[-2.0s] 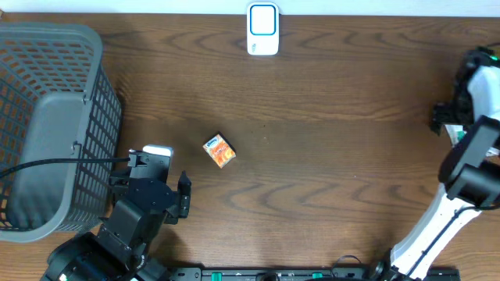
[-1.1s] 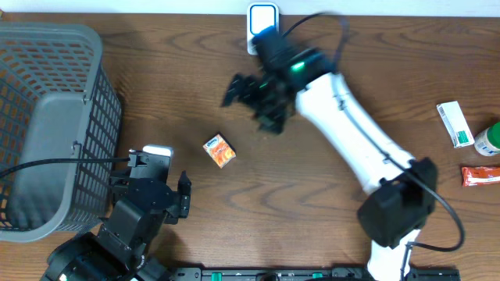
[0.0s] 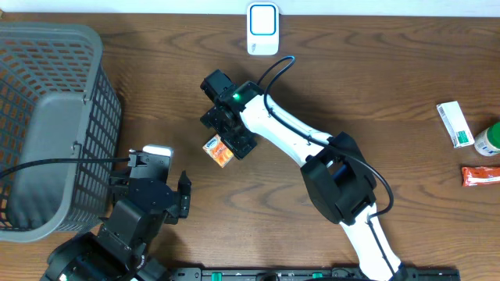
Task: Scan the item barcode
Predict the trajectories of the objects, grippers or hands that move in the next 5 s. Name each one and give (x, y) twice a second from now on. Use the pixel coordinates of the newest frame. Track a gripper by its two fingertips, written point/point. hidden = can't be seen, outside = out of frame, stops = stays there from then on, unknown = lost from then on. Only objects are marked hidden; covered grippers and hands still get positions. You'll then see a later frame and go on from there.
small orange packet: (220, 151) (222, 154) (242, 161) (273, 161) (273, 139) (269, 85) (268, 16) (261, 16) (264, 25) hidden hidden
robot's right gripper: (211, 128)/(235, 154) (208, 147)/(229, 165) (233, 164)/(253, 172) (264, 164)/(288, 169) (266, 152)/(286, 155) (259, 81)/(277, 81) (262, 25)/(279, 23) (254, 24)/(273, 22) (259, 36)/(274, 33) (335, 50)/(357, 47) (443, 111)/(482, 127)

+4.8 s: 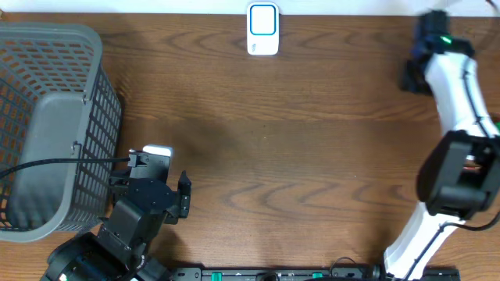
robot's left gripper: (139, 168)/(182, 174) (139, 168)/(182, 174) (139, 168)/(182, 174) (132, 79)/(189, 91) (78, 81)/(125, 95) outside/(47, 165) (15, 210)/(76, 194) (30, 207)/(89, 193) (49, 198)/(107, 192) (58, 187)/(114, 182) (108, 153)/(154, 155)
robot's right gripper: (415, 85)/(440, 90) (470, 89)/outside outside outside (465, 122)/outside (419, 153)/(477, 151) (445, 104)/outside (417, 115)/(458, 125) (412, 158)/(452, 162) (390, 149)/(420, 162) (382, 152)/(411, 166)

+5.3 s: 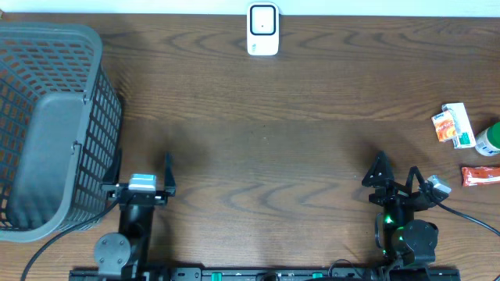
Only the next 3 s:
robot's left gripper: (122, 149)/(165, 152) (129, 154)/(167, 155) (134, 159)/(171, 161) (120, 162)/(158, 160) stops
robot's right gripper: (381, 152)/(411, 166) (381, 152)/(412, 166) (381, 152)/(412, 165) (384, 152)/(415, 166) (384, 153)/(423, 165) (373, 156)/(418, 161) (373, 157)/(418, 161)

